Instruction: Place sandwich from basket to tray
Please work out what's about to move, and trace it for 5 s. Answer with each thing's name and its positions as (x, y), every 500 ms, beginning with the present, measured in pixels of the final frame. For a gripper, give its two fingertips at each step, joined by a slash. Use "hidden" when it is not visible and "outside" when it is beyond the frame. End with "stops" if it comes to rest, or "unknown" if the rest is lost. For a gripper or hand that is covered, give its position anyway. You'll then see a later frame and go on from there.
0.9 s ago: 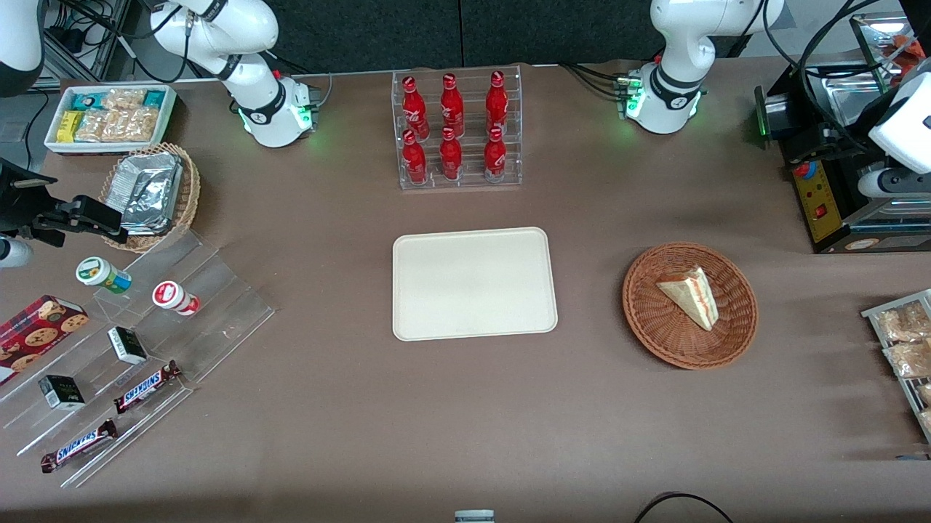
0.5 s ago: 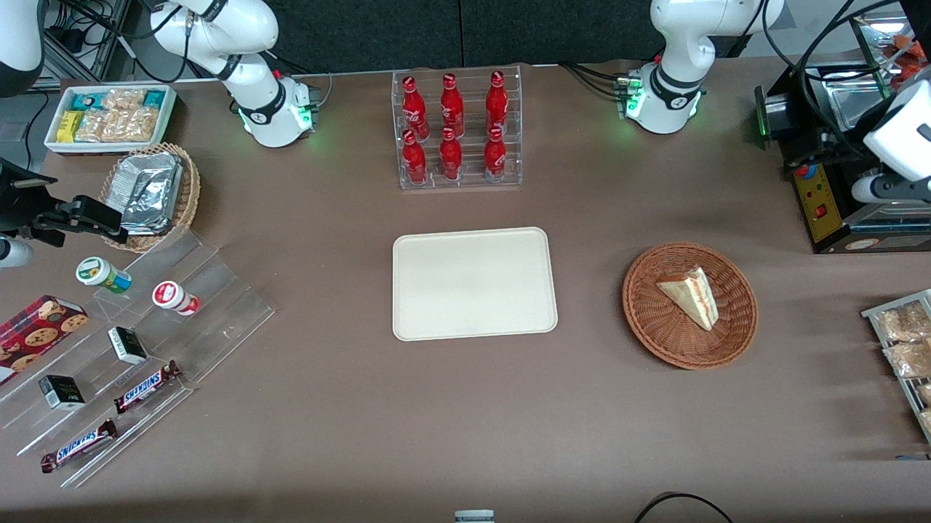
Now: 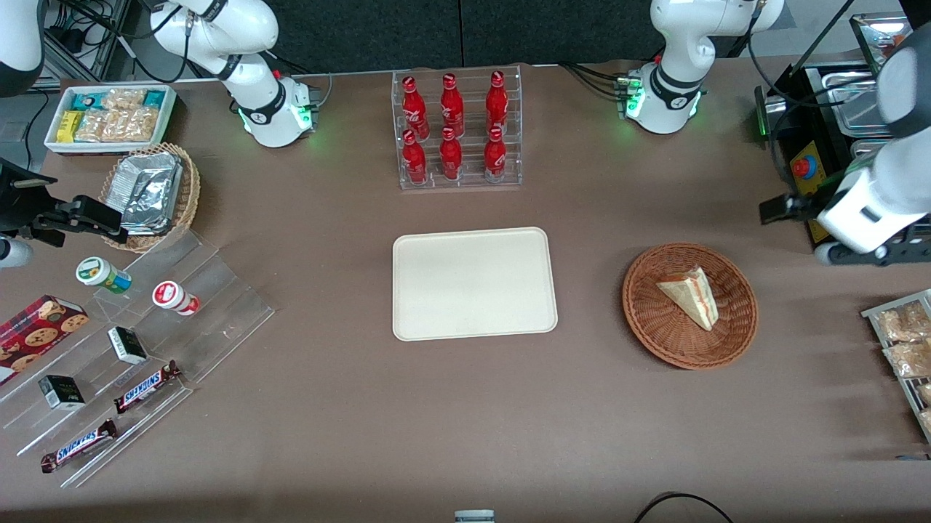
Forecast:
triangular sandwich: (692, 296) (692, 296) (692, 296) (692, 296) (692, 296) (692, 296) (692, 296) (689, 290) (681, 273) (638, 258) (543, 266)
gripper: (766, 218)/(822, 215) (728, 264)/(769, 244) (704, 277)/(732, 250) (689, 288)/(712, 261) (677, 290)/(701, 264) (677, 294)/(701, 268) (679, 294)/(696, 274) (685, 290)/(691, 283) (700, 263)/(705, 259) (635, 236)/(642, 233) (537, 237)/(544, 236)

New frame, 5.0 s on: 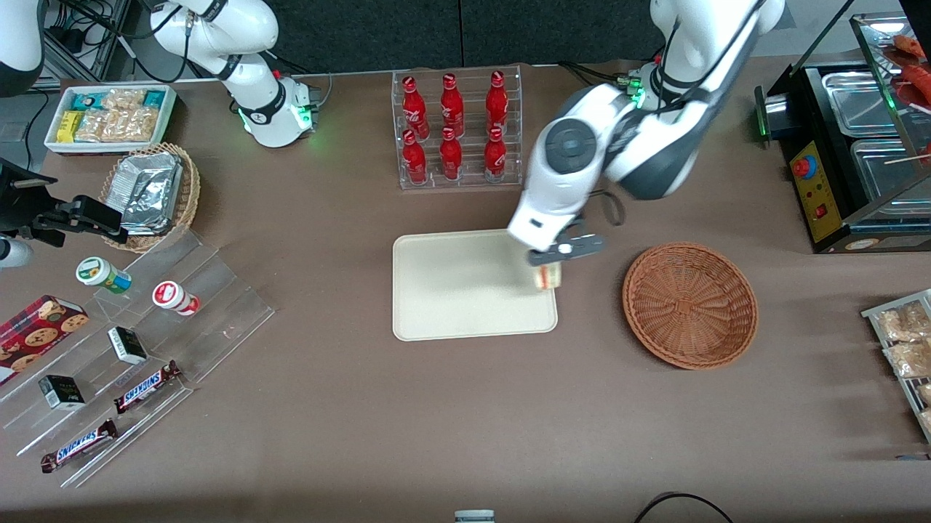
triangular sandwich: (543, 266) (504, 277) (480, 283) stops
gripper: (537, 237)/(544, 236) (490, 249)/(496, 248) (473, 263)/(479, 262) (466, 264)/(478, 262) (455, 265)/(492, 259) (485, 267)/(525, 252) (523, 267)/(564, 246) (596, 254)/(643, 232) (649, 236)/(701, 217) (692, 225)/(747, 212) (784, 195)/(842, 190)

